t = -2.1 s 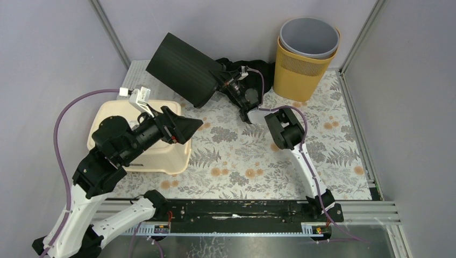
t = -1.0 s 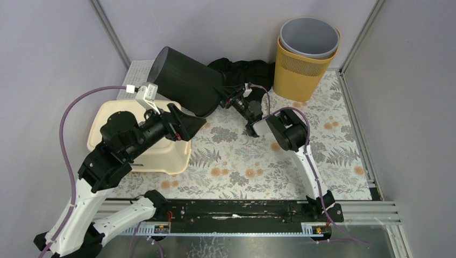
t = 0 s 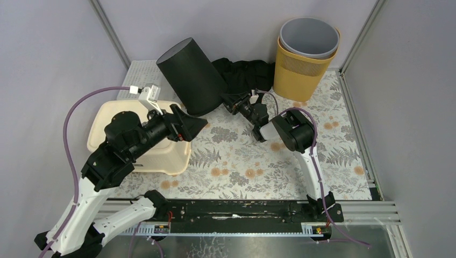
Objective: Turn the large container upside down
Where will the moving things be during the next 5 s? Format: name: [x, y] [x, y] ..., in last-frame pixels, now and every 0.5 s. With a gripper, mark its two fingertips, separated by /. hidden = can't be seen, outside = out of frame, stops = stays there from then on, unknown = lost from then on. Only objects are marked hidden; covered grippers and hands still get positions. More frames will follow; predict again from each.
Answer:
black cylindrical bin: [192, 78] [194, 79] [195, 81] [196, 84] stops
robot's left gripper: [190, 117]/[207, 120] [191, 118]/[208, 120] [191, 119]/[208, 121] [192, 119]/[209, 121] [193, 120]/[210, 122] [194, 123]/[210, 125] [199, 129]/[216, 130] [207, 143]/[224, 142] [214, 144]/[229, 142] [216, 146]/[230, 144] [215, 148]/[230, 147]
robot's right gripper: [220, 95]/[220, 97] [220, 101]/[220, 104] [219, 106]/[219, 110] [217, 110]/[219, 116] [212, 111]/[216, 120] [212, 118]/[217, 129] [218, 127]/[226, 133] [236, 142]/[250, 143] [246, 152]/[261, 153] [254, 158]/[270, 159] [255, 152]/[271, 153]

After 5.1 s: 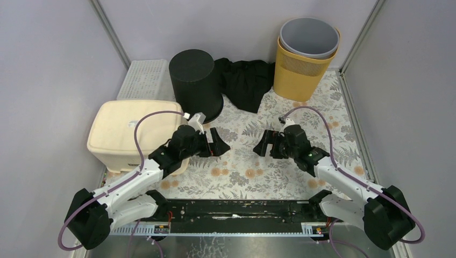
robot's left gripper: [215, 147]/[230, 147] [217, 140]/[232, 139] [216, 139]/[232, 138] [217, 138]/[232, 137] [220, 136]/[235, 135] [216, 136]/[230, 135] [213, 137]/[229, 136] [212, 137]/[228, 137] [213, 137]/[229, 136] stops
robot's right gripper: [254, 149]/[270, 151] [249, 139]/[265, 141] [250, 133]/[266, 134] [258, 122]/[276, 124] [283, 75]/[305, 83] [321, 51]/[338, 66] [326, 53]/[339, 70] [330, 52]/[341, 69] [330, 51]/[341, 67] [327, 45]/[338, 62] [322, 48]/[332, 63]

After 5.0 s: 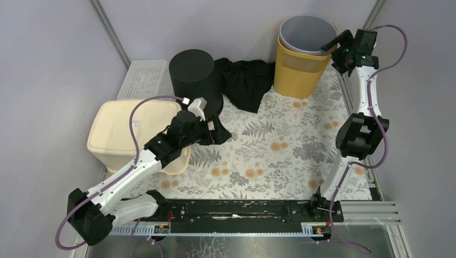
yellow plastic basket: [304, 60] [303, 60] [302, 60] [299, 69] [296, 84] [287, 101] [276, 117] [274, 119] stops
grey bucket: [305, 49] [304, 50] [303, 51] [300, 60] [296, 76] [287, 95] [275, 113] stops
robot's right gripper: [322, 48]/[332, 63] [327, 53]/[333, 59] [325, 54]/[331, 58] [326, 64]/[331, 67] [325, 71]/[330, 74] [318, 85]/[322, 88] [308, 99]/[316, 103] [307, 92]/[324, 102] [319, 82]/[338, 93] [326, 83]/[346, 95] [328, 89]/[347, 101]

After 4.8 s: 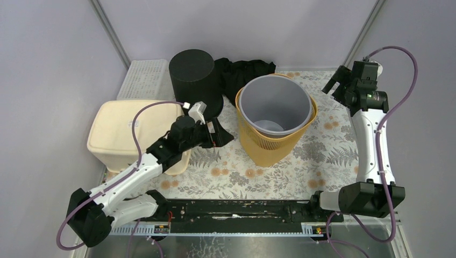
yellow plastic basket: [274, 119] [270, 120] [266, 120] [262, 121] [257, 123] [250, 124] [245, 125] stops
grey bucket: [274, 115] [270, 115] [266, 116] [262, 117] [257, 118] [250, 119] [244, 121] stops
robot's left gripper: [218, 138]/[233, 137] [222, 137]/[237, 136] [219, 135]/[234, 135] [211, 137]/[227, 136] [207, 137]/[223, 136] [207, 137]/[223, 136] [205, 140]/[221, 139] [200, 140]/[217, 139] [194, 116]/[212, 117] [201, 109]/[221, 110] [202, 109]/[221, 110]
robot's right gripper: [327, 90]/[347, 102] [318, 90]/[334, 101] [304, 105]/[317, 115] [289, 105]/[301, 113] [275, 108]/[286, 115] [272, 108]/[284, 115] [264, 109]/[276, 115] [262, 110]/[275, 116] [274, 108]/[293, 113] [291, 100]/[300, 102] [280, 103]/[290, 105]

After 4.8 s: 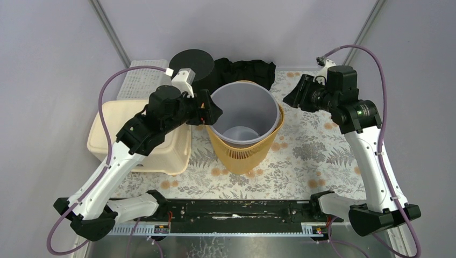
grey bucket: [243, 122] [243, 122] [243, 122] [242, 122] [242, 123] [242, 122] [243, 119] [245, 108] [246, 88] [250, 73] [262, 61]
robot's left gripper: [202, 109]/[221, 110] [202, 108]/[222, 109] [203, 108]/[222, 109] [205, 107]/[223, 109] [207, 107]/[224, 109] [209, 108]/[215, 109] [210, 106]/[212, 107] [211, 96]/[213, 96] [207, 80]/[210, 80] [204, 68]/[207, 69] [213, 55]/[215, 56]
robot's right gripper: [284, 99]/[293, 101] [274, 107]/[283, 108] [269, 112]/[279, 112] [269, 114]/[279, 114] [268, 116]/[278, 115] [274, 116]/[277, 116] [275, 113]/[278, 113] [279, 103]/[283, 103] [284, 85]/[288, 85] [290, 71]/[293, 71] [302, 63]/[305, 62]

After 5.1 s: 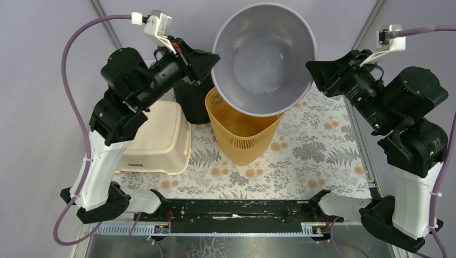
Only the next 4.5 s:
grey bucket: [264, 60] [288, 60] [307, 70] [315, 88] [323, 107] [322, 118] [321, 123] [323, 130] [317, 135] [304, 146]
robot's left gripper: [216, 54]/[218, 54] [238, 54]/[240, 54] [260, 64]/[262, 64] [276, 79]/[277, 79] [288, 89]/[289, 89] [294, 92]/[295, 93] [296, 95]/[297, 95] [300, 99]/[301, 100] [297, 101]/[309, 106] [300, 101]/[316, 109]
robot's right gripper: [305, 61]/[309, 61] [326, 56]/[330, 56] [339, 60]/[343, 60] [349, 87]/[353, 88] [351, 115]/[356, 116] [348, 134]/[352, 135] [344, 144]/[348, 145] [346, 152]/[350, 153] [344, 154]/[347, 155] [336, 152]/[340, 153]

